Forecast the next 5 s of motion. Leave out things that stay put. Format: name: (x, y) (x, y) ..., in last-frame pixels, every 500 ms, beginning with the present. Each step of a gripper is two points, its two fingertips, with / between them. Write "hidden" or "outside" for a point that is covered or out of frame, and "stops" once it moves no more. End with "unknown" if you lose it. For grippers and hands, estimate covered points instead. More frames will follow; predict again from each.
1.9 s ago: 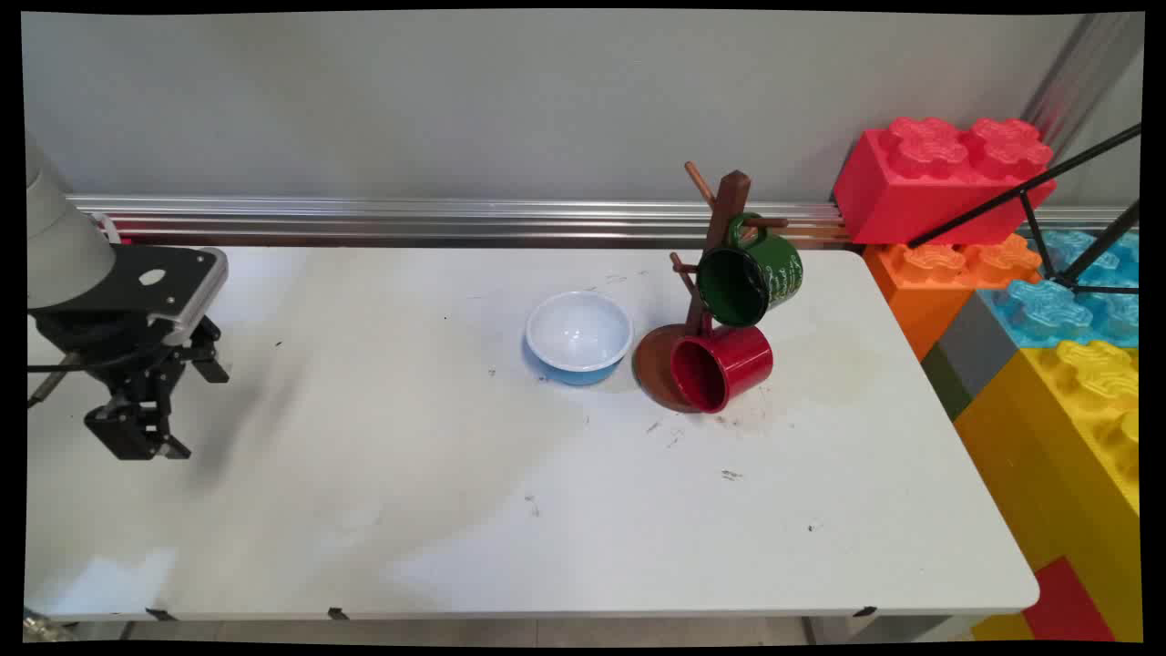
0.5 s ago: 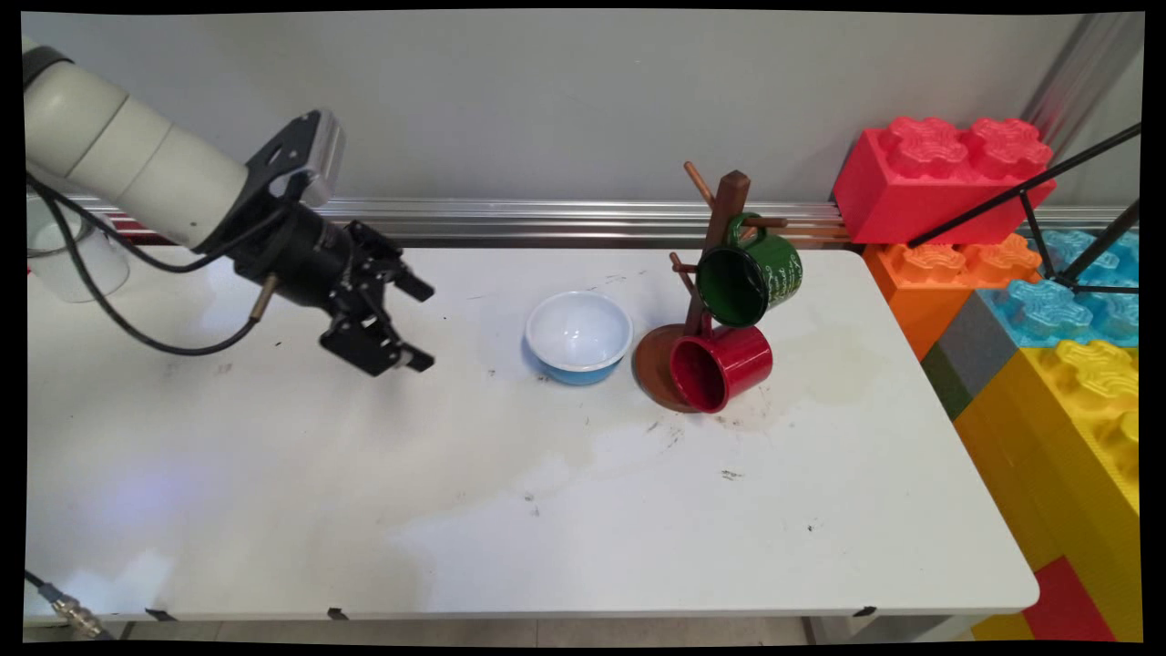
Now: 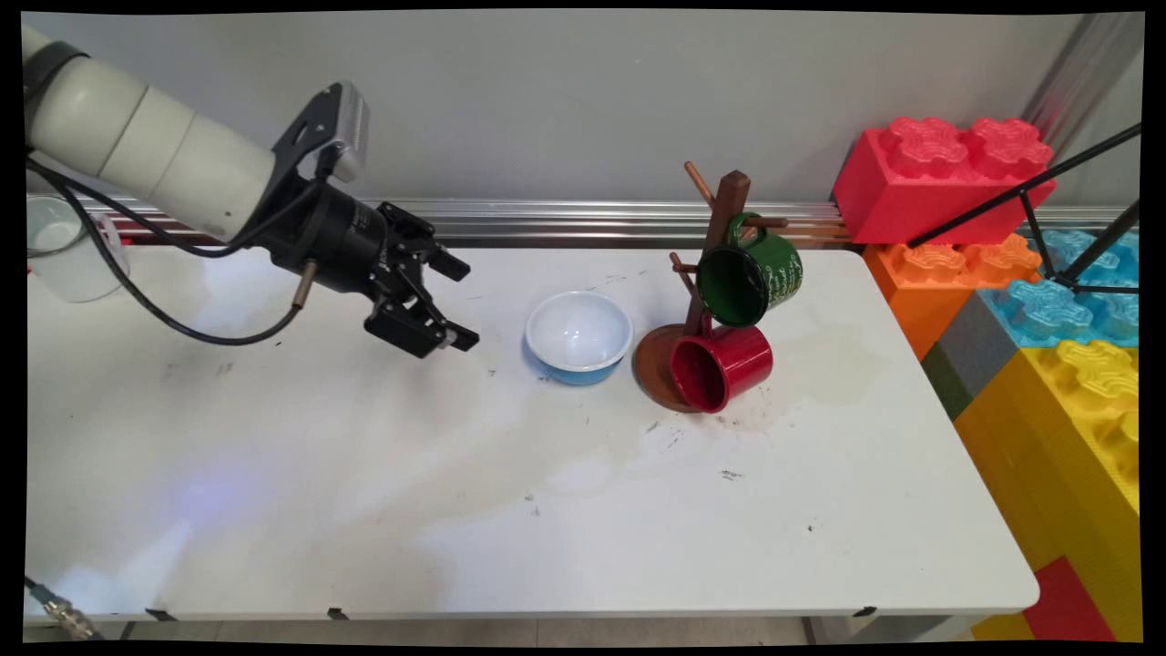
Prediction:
black robot gripper: (474, 341)/(465, 273) (536, 348)/(521, 288) (598, 356)/(577, 303) (660, 355)/(633, 308) (721, 338)/(690, 291) (759, 327)/(724, 279) (788, 317)/(750, 270) (803, 311)/(761, 264) (809, 308)/(764, 262) (814, 301)/(768, 257) (821, 293)/(772, 252)

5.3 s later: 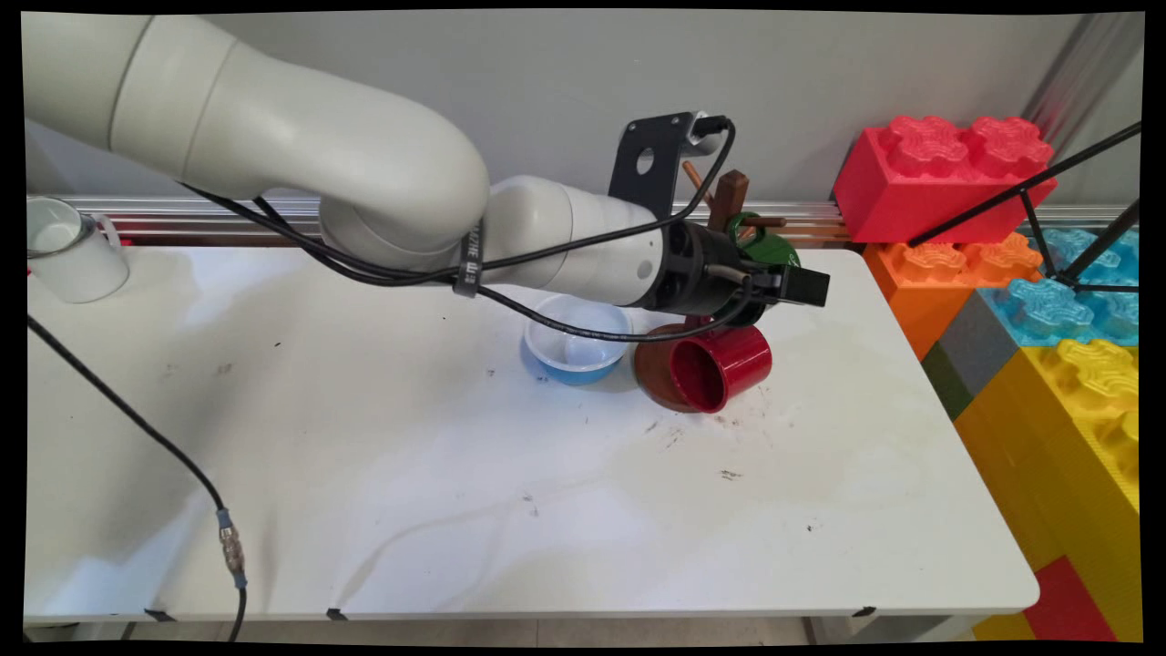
green mug: (749, 277) (749, 277) (749, 277) (753, 274) (755, 269) (762, 268) (780, 274) (801, 286) (816, 301) (791, 325) (768, 338)
black robot gripper: (825, 290)/(774, 251) (831, 283)/(778, 250) (825, 281)/(781, 254) (812, 279)/(786, 263) (794, 276)/(785, 270) (800, 271)/(791, 267) (819, 275)/(809, 271) (841, 288)/(831, 284) (856, 303)/(845, 299) (830, 335)/(820, 329) (803, 360)/(795, 353)

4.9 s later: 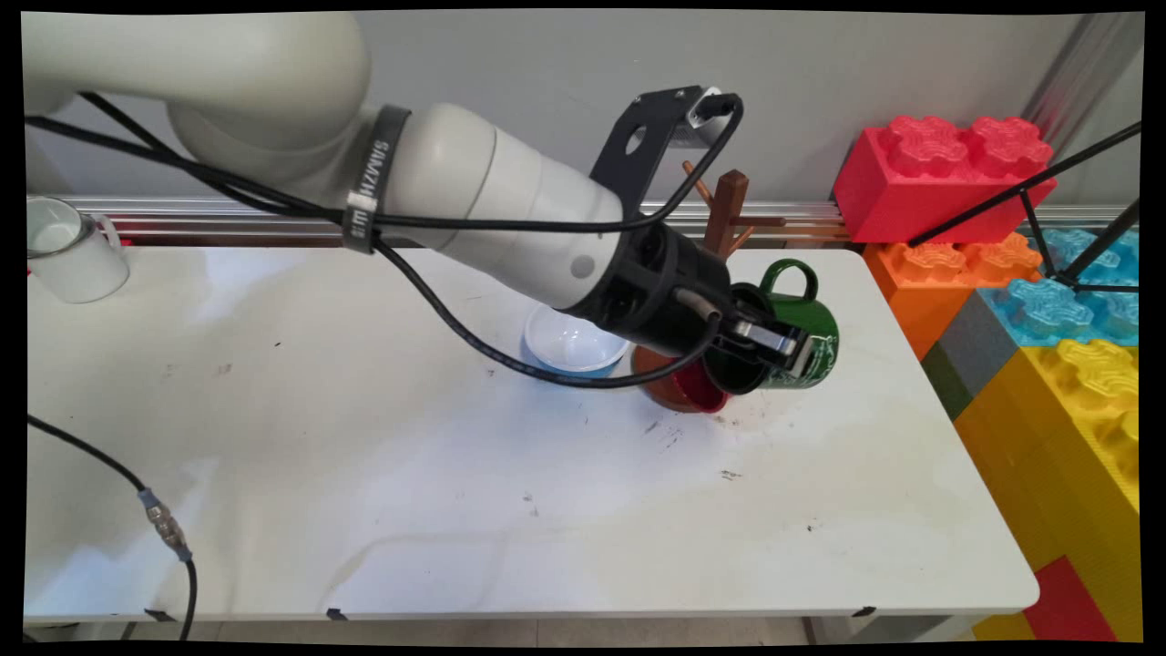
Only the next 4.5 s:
green mug: (772, 337) (719, 350) (643, 367) (582, 379) (546, 384) (531, 389) (516, 394) stops
black robot gripper: (809, 357)/(800, 350) (745, 383)/(739, 375) (653, 408)/(651, 398) (577, 422)/(578, 411) (539, 430)/(541, 419) (530, 434)/(531, 423) (521, 437)/(521, 426) stops

